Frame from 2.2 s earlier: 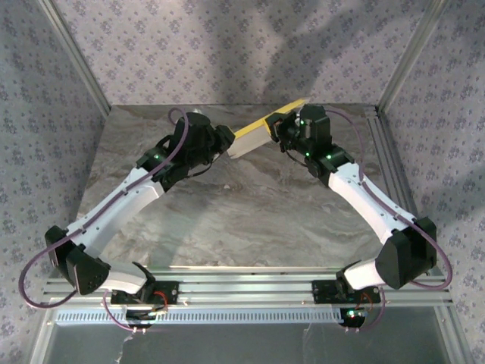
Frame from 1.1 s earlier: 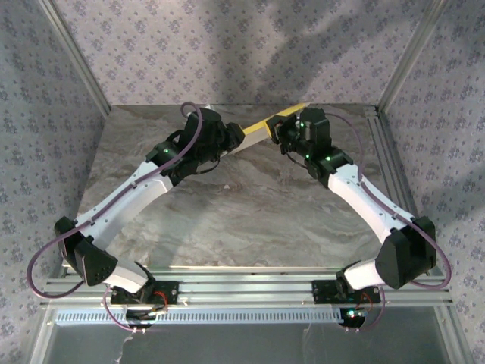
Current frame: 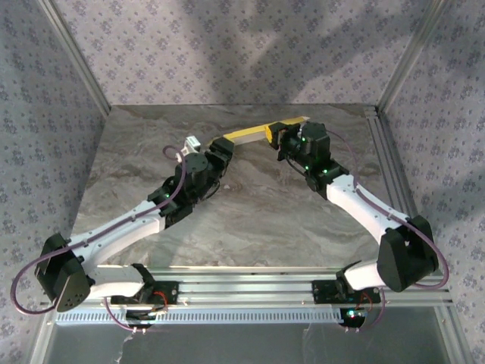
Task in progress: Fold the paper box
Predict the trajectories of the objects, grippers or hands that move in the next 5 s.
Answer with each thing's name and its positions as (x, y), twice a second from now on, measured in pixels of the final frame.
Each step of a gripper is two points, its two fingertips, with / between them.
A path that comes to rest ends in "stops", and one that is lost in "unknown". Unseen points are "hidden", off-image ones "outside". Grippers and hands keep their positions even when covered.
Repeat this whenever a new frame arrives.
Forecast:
yellow and white paper box: (255, 134) (252, 131) (250, 129) (246, 127) (238, 122) (239, 118) (240, 117) (239, 119) (239, 132) (248, 149) (273, 167)
robot's left gripper: (228, 151)/(231, 141) (221, 139)/(219, 130) (226, 135)/(225, 128) (223, 129)/(223, 129) (221, 117)/(221, 117) (227, 115)/(226, 114) (234, 118)/(230, 114) (207, 124)/(200, 115) (199, 130)/(192, 121) (173, 135)/(168, 126) (191, 166)/(192, 165)
robot's right gripper: (267, 127)/(267, 127) (263, 128)/(263, 129) (262, 128)/(262, 128) (261, 127)/(261, 127) (249, 132)/(249, 132) (249, 132)/(249, 132) (251, 130)/(251, 131) (260, 123)/(260, 123) (261, 126)/(261, 126) (284, 141)/(284, 141) (278, 137)/(278, 137)

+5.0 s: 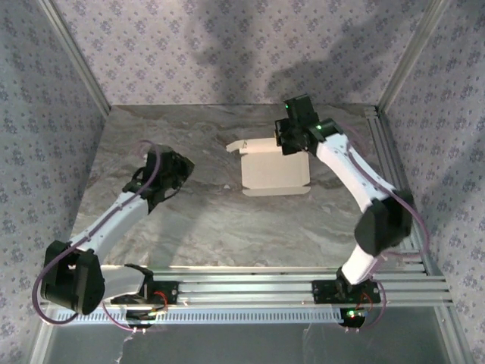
yellow and white paper box: (273, 167) (277, 171) (274, 164) (273, 161) (268, 155) (268, 147) (268, 146) (268, 144) (269, 144) (271, 149) (276, 153)
robot's left gripper: (191, 165)/(191, 164) (228, 187)/(233, 189) (234, 172)/(239, 176) (240, 162)/(245, 166) (236, 153)/(241, 157) (230, 151)/(237, 158) (228, 143)/(236, 150) (234, 143)/(243, 154) (238, 138)/(245, 147) (246, 145)/(246, 145) (249, 145)/(249, 145)
robot's right gripper: (278, 137)/(278, 137) (277, 129)/(277, 129) (284, 123)/(284, 123) (286, 120)/(286, 121) (289, 118)/(289, 119) (297, 113)/(297, 113) (302, 115)/(302, 115) (306, 117)/(306, 118) stops

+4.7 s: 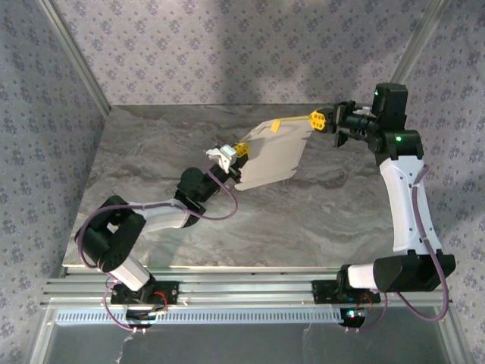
yellow and white paper box: (273, 152) (279, 155) (278, 163) (276, 171) (275, 179) (276, 187) (278, 188) (278, 176) (279, 169) stops
robot's left gripper: (248, 145)/(248, 145) (249, 140)/(249, 140) (256, 139)/(256, 139) (241, 159)/(251, 163) (194, 153)/(206, 152) (196, 169)/(205, 164) (206, 164)/(214, 159) (211, 160)/(218, 156) (206, 157)/(214, 153) (211, 158)/(218, 153) (222, 158)/(227, 155)
robot's right gripper: (310, 118)/(310, 118) (303, 120)/(303, 120) (302, 126)/(302, 126) (287, 140)/(287, 140) (278, 141)/(278, 141) (276, 149)/(276, 149) (278, 155)/(278, 155) (281, 136)/(281, 136) (280, 140)/(280, 140) (284, 145)/(284, 145) (282, 144)/(282, 144)

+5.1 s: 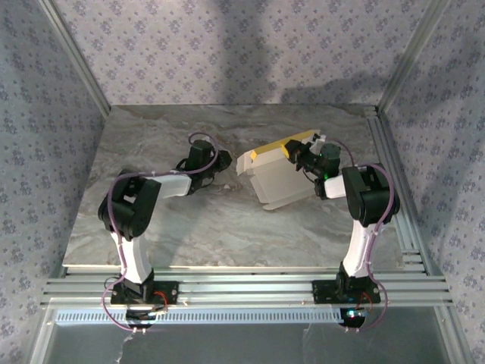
yellow and white paper box: (282, 169) (283, 168) (286, 168) (289, 168) (291, 169) (293, 170) (296, 172) stops
robot's left gripper: (225, 158)/(229, 157) (235, 156)/(239, 157) (242, 161)/(245, 163) (246, 162)/(251, 166) (248, 165)/(252, 170) (251, 170)/(255, 175) (258, 170)/(262, 176) (262, 167)/(267, 173) (264, 164)/(269, 170) (263, 163)/(271, 168) (256, 170)/(267, 174)

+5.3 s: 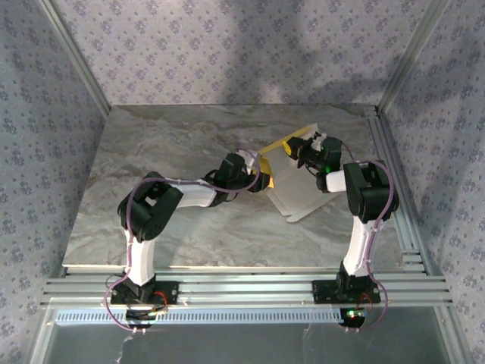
robot's left gripper: (255, 172)/(268, 176) (255, 171)/(269, 175) (255, 171)/(271, 174) (255, 172)/(270, 174) (256, 172)/(271, 173) (258, 168)/(273, 170) (258, 168)/(272, 171) (242, 173)/(255, 176) (240, 182)/(247, 183) (252, 169)/(258, 172) (239, 178)/(246, 181)

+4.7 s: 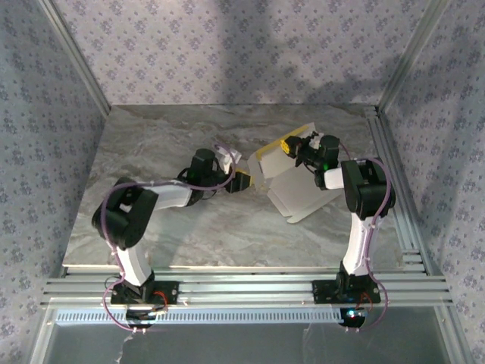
robot's left gripper: (245, 174)/(252, 178) (242, 175)/(249, 178) (253, 170)/(261, 173) (255, 169)/(265, 173) (259, 168)/(269, 172) (260, 167)/(270, 170) stops

